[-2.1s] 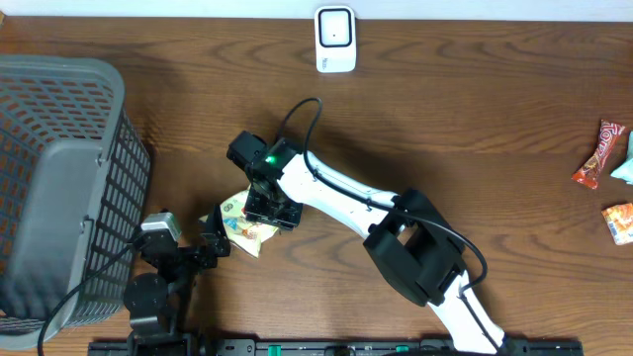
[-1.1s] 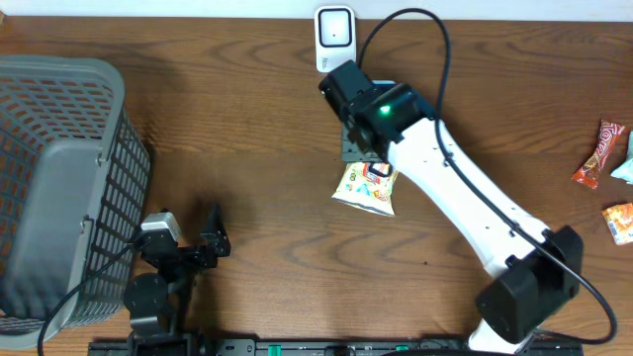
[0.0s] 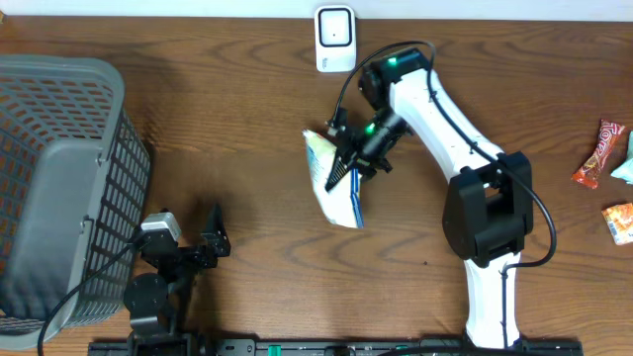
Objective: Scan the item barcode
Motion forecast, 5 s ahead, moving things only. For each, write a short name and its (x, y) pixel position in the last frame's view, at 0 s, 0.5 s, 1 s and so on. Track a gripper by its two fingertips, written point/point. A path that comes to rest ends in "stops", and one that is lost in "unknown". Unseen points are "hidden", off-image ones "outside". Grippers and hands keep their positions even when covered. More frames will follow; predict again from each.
pale yellow snack bag: (334, 179) (316, 164) (314, 163) (317, 166) (317, 166) (313, 156) (300, 120) (299, 74) (310, 24) hidden hidden
robot's right gripper: (330, 190)/(330, 190) (307, 166)/(307, 166) (309, 170)/(309, 170) (312, 173)/(312, 173) (312, 173)/(312, 173) (307, 163)/(307, 164) (303, 147)/(303, 147) (304, 85)/(304, 85) (315, 28)/(315, 28) (325, 20)/(326, 20) (397, 41)/(397, 41)

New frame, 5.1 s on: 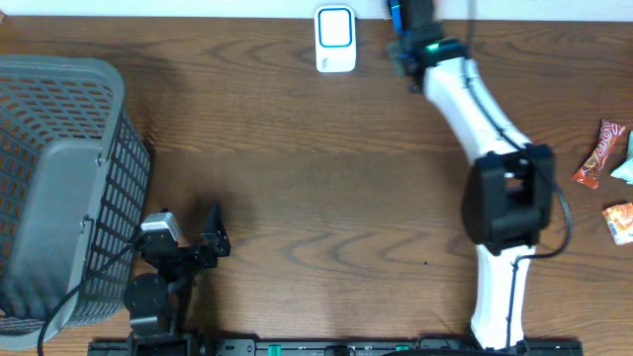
robot's right gripper: (424, 43)/(424, 43) (553, 92)/(554, 92) (569, 120)/(586, 126) (567, 82)/(617, 100) (518, 5)/(582, 13) (522, 73)/(592, 74) (509, 164)/(579, 164) (483, 190)/(552, 178) (451, 180)/(510, 168) (450, 199)/(506, 189) (449, 204)/(502, 199)

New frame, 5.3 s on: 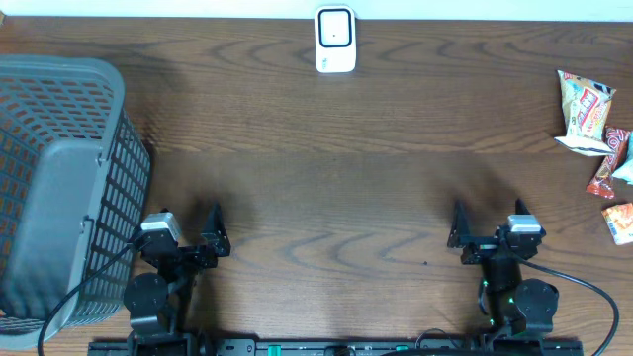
robot's left gripper: (167, 209)/(215, 205) (167, 209)/(215, 205) (167, 209)/(215, 205) (167, 209)/(215, 205) (167, 209)/(215, 205) (167, 209)/(215, 205) (167, 209)/(215, 204) (162, 204)/(215, 206) (160, 200)/(214, 203) (156, 202)/(210, 202) (155, 203)/(208, 201)

